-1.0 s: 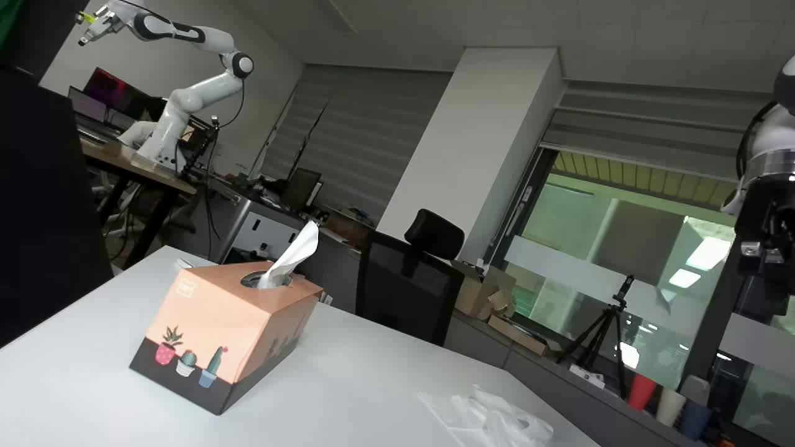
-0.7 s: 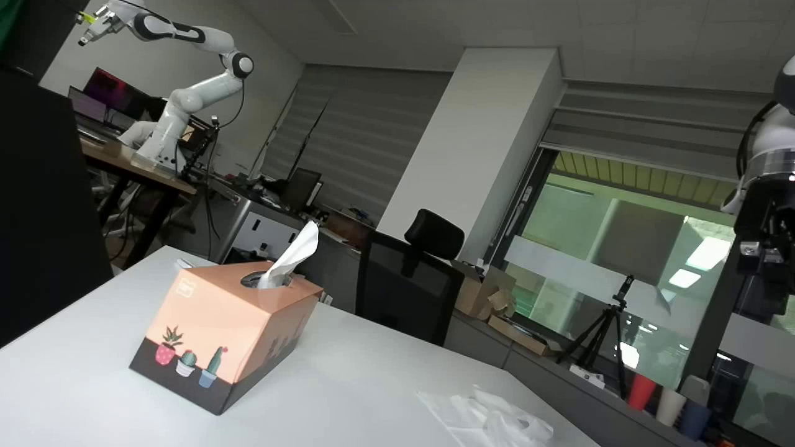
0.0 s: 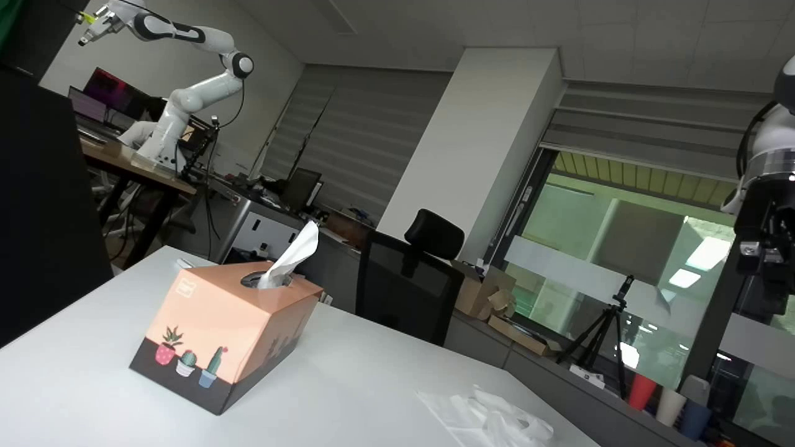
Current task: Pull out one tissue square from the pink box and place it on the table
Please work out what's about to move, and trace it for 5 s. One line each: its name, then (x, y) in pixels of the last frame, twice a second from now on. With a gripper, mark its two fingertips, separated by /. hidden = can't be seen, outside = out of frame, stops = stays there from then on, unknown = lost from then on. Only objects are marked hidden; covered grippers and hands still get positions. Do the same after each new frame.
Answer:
gripper: (770, 311)/(749, 276) (713, 301)/(691, 272) (587, 276)/(557, 255) (498, 256)/(463, 235) (495, 256)/(461, 236) (495, 256)/(461, 236) (473, 257)/(440, 234) (382, 244)/(351, 214) (330, 248)/(302, 219) (309, 251)/(298, 239) (313, 238)/(313, 237)

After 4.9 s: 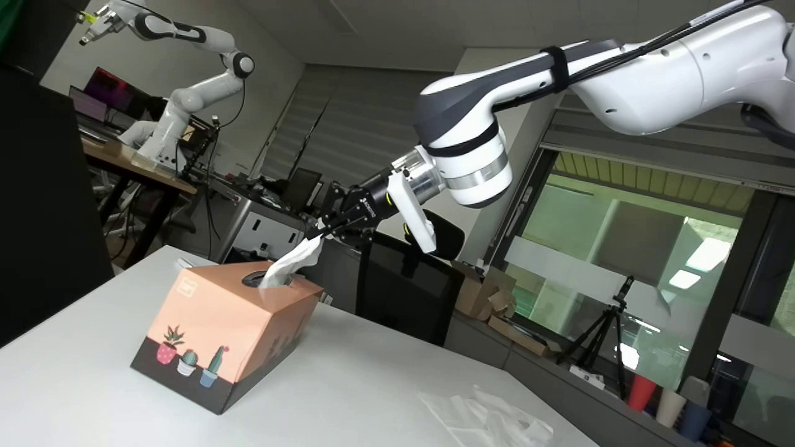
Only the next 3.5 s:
white tissue: (293, 261) (328, 249) (407, 274) (490, 302) (548, 340) (550, 355) (502, 367) (461, 383)
gripper: (309, 240)/(309, 240) (361, 216)/(360, 216) (439, 211)/(439, 211) (508, 262)/(507, 262) (541, 293)/(541, 293) (540, 306)/(540, 306) (492, 317)/(491, 322) (461, 312)/(445, 330)

